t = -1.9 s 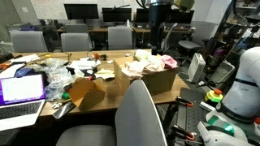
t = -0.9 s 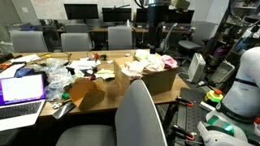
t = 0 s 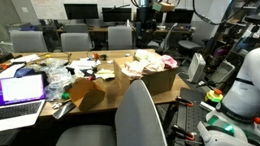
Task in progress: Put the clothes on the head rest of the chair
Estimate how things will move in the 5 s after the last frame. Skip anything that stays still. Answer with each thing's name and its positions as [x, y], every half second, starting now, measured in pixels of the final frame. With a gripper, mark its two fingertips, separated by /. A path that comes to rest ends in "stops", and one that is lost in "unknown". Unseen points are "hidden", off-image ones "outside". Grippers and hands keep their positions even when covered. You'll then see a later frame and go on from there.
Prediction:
peach cloth: [143, 67] [143, 67] [143, 67] [142, 67] [142, 67] [142, 67] [142, 67] [141, 61] [142, 52] [144, 52] [147, 59]
gripper: [151, 39]/[142, 43] [151, 47]/[141, 49] [147, 52]/[138, 54] [146, 61]/[137, 63] [147, 67]/[137, 70] [145, 70]/[139, 72] [142, 68]/[141, 69] [142, 56]/[140, 56] [145, 42]/[143, 43] [148, 40]/[147, 41] [148, 48]/[148, 49]

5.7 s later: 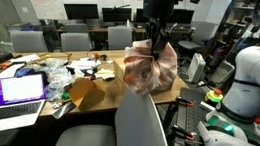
peach cloth: [150, 67] [151, 81] [152, 95] [152, 103] [149, 99] [147, 96] [147, 95] [147, 97] stops
gripper: [152, 56]/[154, 58] [156, 63]/[159, 66] [154, 80]/[157, 82] [150, 88]/[152, 91] [146, 83]/[147, 86] [148, 82]/[149, 84] [151, 83]/[151, 86] [150, 80]/[150, 87] [149, 75]/[149, 88] [148, 61]/[144, 71] [154, 41]/[146, 44]

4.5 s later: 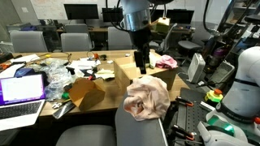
gripper: [148, 63]/[144, 73] [154, 42]/[146, 45] [161, 38]/[151, 38] [162, 40]/[151, 39] [162, 47]/[152, 47] [167, 52]/[157, 52] [169, 57]/[158, 57] [172, 61]/[161, 61] [176, 61]/[165, 61] [175, 63]/[164, 63] [174, 65]/[163, 65]

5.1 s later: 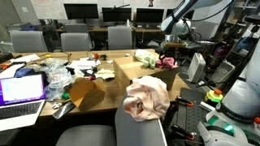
pink cloth: [167, 62] [167, 62] [167, 62] [167, 61] [166, 60] [165, 45] [163, 30] [157, 26] [152, 25] [153, 28] [163, 35]
gripper: [174, 65]/[163, 65] [172, 64]/[161, 64] [170, 64]/[162, 64] [166, 64]/[165, 64] [165, 60]/[164, 59] [168, 41]/[167, 41] [169, 26]/[168, 26] [164, 20]/[163, 20] [162, 16]/[161, 16] [164, 17]/[163, 18] [173, 23]/[174, 23]

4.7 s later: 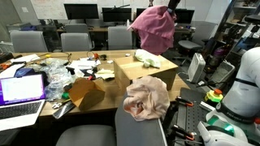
pink cloth: [154, 30] [168, 37] [178, 44] [176, 53] [170, 61] [162, 69] [156, 77] [151, 84] [149, 86] [149, 88] [149, 89]
gripper: [166, 19]/[166, 19] [178, 25]/[179, 25] [184, 29]/[185, 29] [180, 36]/[182, 36] [177, 44]/[179, 45] [167, 49]/[169, 50] [157, 57]/[159, 58] [157, 66]/[158, 67] [153, 67]/[154, 68] [154, 70]/[155, 71] [155, 71]/[156, 72]

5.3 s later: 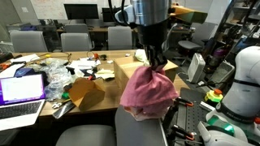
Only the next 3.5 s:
pink cloth: [149, 90] [153, 98] [157, 110] [159, 129] [158, 128] stops
gripper: [154, 72]/[155, 74] [159, 80]/[160, 81] [167, 97]/[169, 99] [169, 114]/[171, 116] [166, 112]/[168, 115] [161, 105]/[170, 119] [156, 95]/[172, 120] [147, 66]/[152, 83]

